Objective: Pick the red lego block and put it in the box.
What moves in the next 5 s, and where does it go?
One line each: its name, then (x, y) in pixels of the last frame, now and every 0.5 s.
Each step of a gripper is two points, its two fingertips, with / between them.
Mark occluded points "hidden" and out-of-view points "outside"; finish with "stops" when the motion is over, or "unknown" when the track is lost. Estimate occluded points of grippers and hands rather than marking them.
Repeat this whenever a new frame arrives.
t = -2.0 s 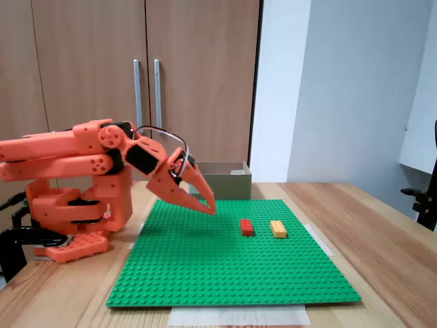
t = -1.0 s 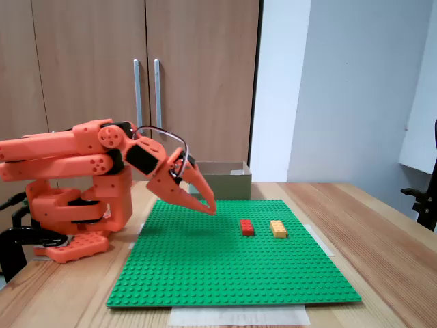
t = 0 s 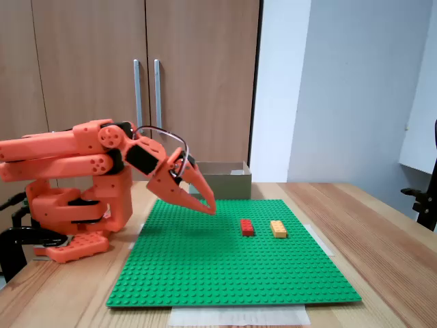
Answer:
gripper: (211, 224)/(211, 224) (211, 224)/(211, 224) (211, 224)/(211, 224) (211, 224)/(211, 224) (211, 224)/(211, 224) (211, 224)/(211, 224) (211, 224)/(211, 224) (211, 223)/(211, 223) (210, 224)/(210, 224) (209, 216)/(209, 216) (220, 202)/(220, 202)

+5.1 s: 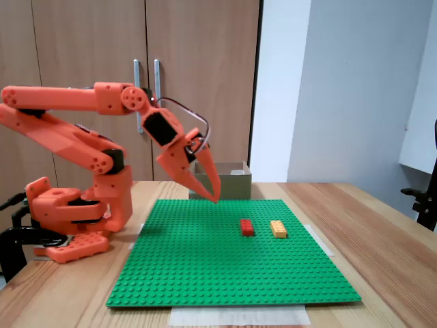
gripper: (223, 200)/(223, 200) (236, 203)/(236, 203) (245, 199)/(245, 199) (245, 204)/(245, 204) (249, 206)/(249, 206) (247, 209)/(265, 205) (246, 210)/(267, 206) (239, 209)/(257, 206) (238, 210)/(256, 207) (236, 216)/(254, 213) (235, 224)/(253, 223)

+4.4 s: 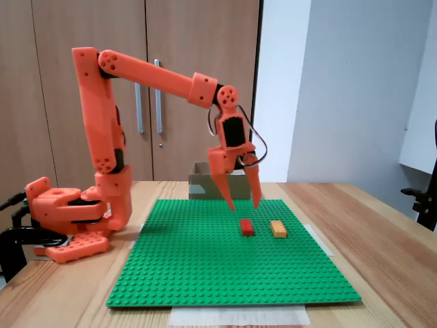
red lego block: (247, 228) (247, 228) (247, 228) (247, 228) (247, 228) (247, 228) (243, 227) (242, 225) (244, 211) (243, 189) (240, 168)
gripper: (237, 214)/(254, 212) (234, 223)/(252, 221) (237, 226)/(255, 225) (238, 229)/(256, 228) (237, 231)/(255, 231) (238, 233)/(254, 232) (238, 232)/(247, 231) (239, 230)/(246, 230) (245, 216)/(252, 215) (238, 194)/(246, 192) (235, 175)/(241, 172)

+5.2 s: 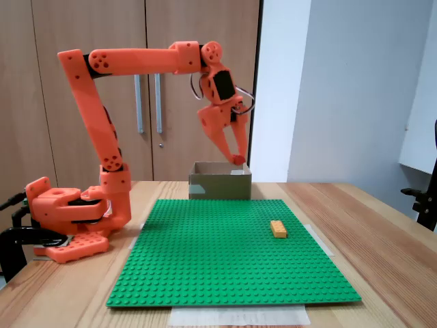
red lego block: (238, 160) (230, 155) (221, 149) (214, 147) (217, 155) (220, 166) (221, 172) hidden hidden hidden hidden
gripper: (236, 164)/(241, 162) (232, 148)/(237, 145) (220, 144)/(223, 141) (211, 150)/(214, 148) (214, 158)/(217, 155) (217, 171)/(220, 169) (219, 177)/(222, 175) (221, 180)/(225, 178) (223, 180)/(226, 178) (223, 181)/(229, 177) (225, 178)/(232, 173)

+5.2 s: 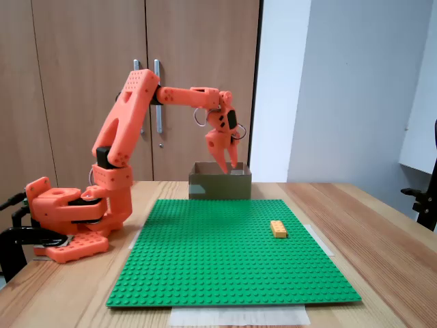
gripper: (227, 174)/(233, 170) (229, 152)/(234, 147) (231, 142)/(235, 138) (259, 136)/(260, 135) (290, 132)/(291, 132) (286, 120)/(286, 120) (268, 132)/(268, 132) (248, 161)/(248, 161) (231, 191)/(231, 191) (218, 210)/(218, 210) (209, 223)/(209, 223)

